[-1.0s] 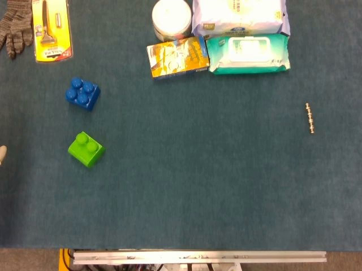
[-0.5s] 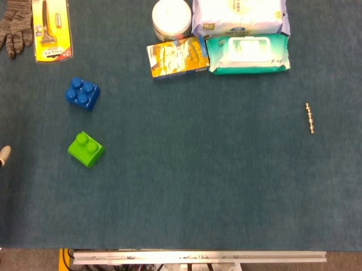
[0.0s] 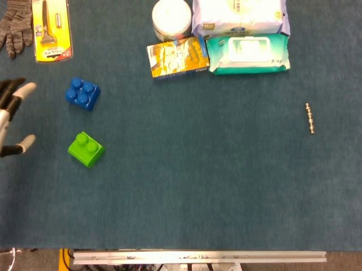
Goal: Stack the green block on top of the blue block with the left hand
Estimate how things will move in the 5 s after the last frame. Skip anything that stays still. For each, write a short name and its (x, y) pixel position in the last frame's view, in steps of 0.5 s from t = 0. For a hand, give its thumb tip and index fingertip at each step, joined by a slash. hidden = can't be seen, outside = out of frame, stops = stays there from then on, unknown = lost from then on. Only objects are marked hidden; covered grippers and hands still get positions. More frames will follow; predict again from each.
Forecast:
green block: (87, 149) (87, 149) (87, 149) (87, 149) (87, 149) (82, 155) (81, 156) (81, 152) (77, 138) (81, 115) (89, 90)
left robot hand: (33, 137)/(35, 85) (55, 146)/(70, 99) (68, 158)/(91, 115) (73, 164)/(98, 125) (76, 164)/(102, 129) (64, 169)/(85, 138) (69, 169)/(87, 139) (71, 164)/(85, 137) (67, 150)/(80, 124) (70, 128)/(84, 100) (77, 102)/(92, 75)

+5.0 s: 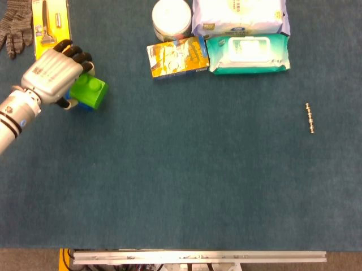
green block: (89, 90) (84, 86) (77, 84) (74, 84) (74, 85) (76, 86) (76, 86) (77, 87) stops
left robot hand: (77, 102)/(92, 75) (72, 97)/(89, 71) (66, 95)/(81, 69) (63, 95)/(78, 69) (63, 97)/(77, 71) (66, 98)/(79, 72) (66, 98)/(80, 72) (67, 99)/(81, 73) (68, 100)/(81, 74) (68, 100)/(81, 74) (68, 97)/(89, 51)

